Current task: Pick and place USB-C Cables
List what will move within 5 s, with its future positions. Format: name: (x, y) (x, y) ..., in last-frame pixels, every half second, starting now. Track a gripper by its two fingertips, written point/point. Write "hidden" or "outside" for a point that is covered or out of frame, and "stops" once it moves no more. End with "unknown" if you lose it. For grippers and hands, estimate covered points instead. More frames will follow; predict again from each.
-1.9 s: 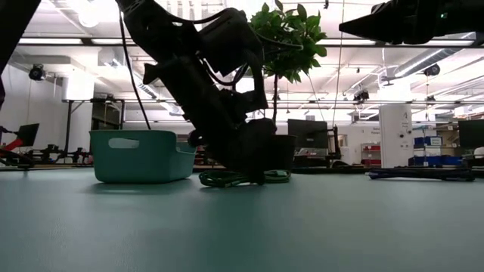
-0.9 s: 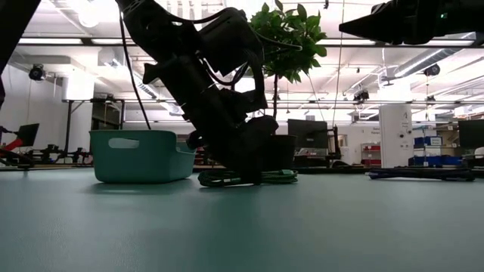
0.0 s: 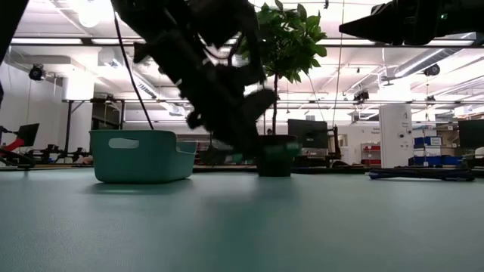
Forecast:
green coiled USB-C cable: (249, 154) (273, 60) (239, 64) (206, 67) (179, 72) (165, 77) (150, 91) (133, 83) (134, 106) (146, 121) (152, 129)
robot's left gripper: (261, 149)/(262, 149) (278, 53)/(279, 52) (232, 44)/(233, 43) (199, 61)/(200, 60) (188, 62)/(189, 61) (173, 76)/(174, 75) (161, 93)/(162, 93) (140, 89)/(142, 88) (141, 123)/(144, 123) (154, 130)/(158, 130) (159, 131)/(163, 131)

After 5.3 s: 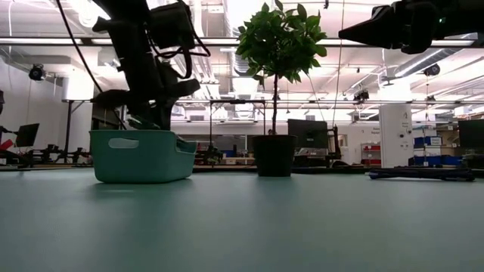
green coiled USB-C cable: (157, 132) (156, 134) (157, 134) (157, 135) (155, 136) (153, 144) stops
robot's left gripper: (165, 137)/(168, 136) (162, 138)/(166, 138) (165, 140)/(169, 139) (168, 137)/(171, 136) (167, 137)/(170, 137) (164, 145)/(168, 145) stops

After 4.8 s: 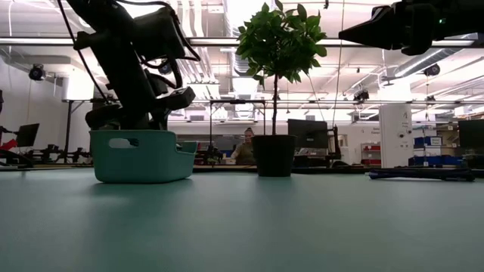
robot's left gripper: (164, 147)/(167, 146) (164, 147)/(167, 146) (162, 148)/(169, 146) (160, 148)/(171, 145) (183, 105)/(190, 101) (214, 24)/(216, 21) (212, 21)/(213, 19) (186, 14)/(187, 11) (173, 15)/(173, 12) stops
robot's right gripper: (344, 35)/(344, 35) (344, 35)/(344, 35) (344, 35)/(344, 35) (344, 36)/(344, 36) (344, 36)/(344, 36) (329, 57)/(329, 57) (353, 102)/(353, 102) (387, 133)/(387, 133) (389, 147)/(391, 147) (385, 158)/(388, 157) (389, 171)/(392, 169)

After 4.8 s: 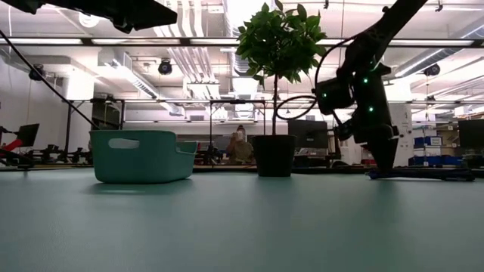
dark purple coiled USB-C cable: (421, 175) (421, 175) (365, 158) (309, 141) (258, 122) (225, 96) (203, 65) (193, 42) (188, 28) (188, 28) (185, 38)
robot's left gripper: (173, 16)/(173, 13) (173, 16)/(173, 13) (173, 16)/(173, 13) (173, 16)/(173, 13) (173, 17)/(173, 12) (173, 17)/(173, 13) (177, 23)/(177, 18) (183, 33)/(183, 28) (189, 34)/(189, 29) (189, 33)/(190, 33) (188, 42)/(188, 41)
robot's right gripper: (387, 167)/(390, 165) (390, 171)/(391, 170) (384, 163)/(384, 163) (316, 127)/(316, 127) (260, 96)/(260, 97) (236, 69)/(236, 69) (219, 34)/(219, 34) (216, 18)/(216, 19) outside outside/(213, 2) outside/(221, 6)

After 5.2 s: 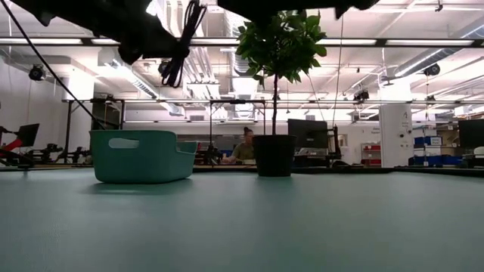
dark purple coiled USB-C cable: (183, 45) (172, 74) (167, 88) (163, 94) (159, 105) (157, 119) (156, 126) (154, 137) (153, 147) hidden hidden
robot's left gripper: (185, 49)/(186, 48) (177, 77)/(178, 76) (164, 97)/(165, 96) (166, 97)/(167, 97) (163, 105)/(164, 106) (153, 125)/(155, 125) (152, 130)/(153, 131) (148, 144)/(150, 144) (149, 154)/(151, 155) (149, 161)/(152, 162) (149, 161)/(153, 163)
robot's right gripper: outside/(235, 5) (285, 12)/(283, 21) (312, 25)/(308, 32) (337, 29)/(334, 34) (348, 30)/(343, 35) (347, 33)/(343, 36) stops

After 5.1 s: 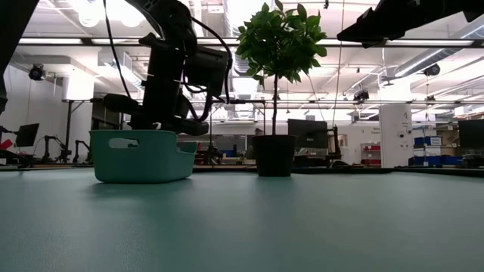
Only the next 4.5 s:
robot's left gripper: (149, 161)/(153, 163) (147, 161)/(155, 163) (147, 153)/(162, 157) (160, 109)/(171, 110) (175, 56)/(176, 53) (145, 40)/(145, 40) (126, 42)/(126, 42) (113, 49)/(113, 49) (106, 56)/(106, 56) (106, 57)/(106, 57)
robot's right gripper: (347, 34)/(344, 36) (347, 34)/(344, 36) (347, 34)/(344, 36) (347, 36)/(344, 38) (345, 41)/(343, 43) (355, 51)/(354, 51) (377, 43)/(377, 43) (388, 44)/(388, 44) (386, 62)/(386, 62) (379, 72)/(379, 72)

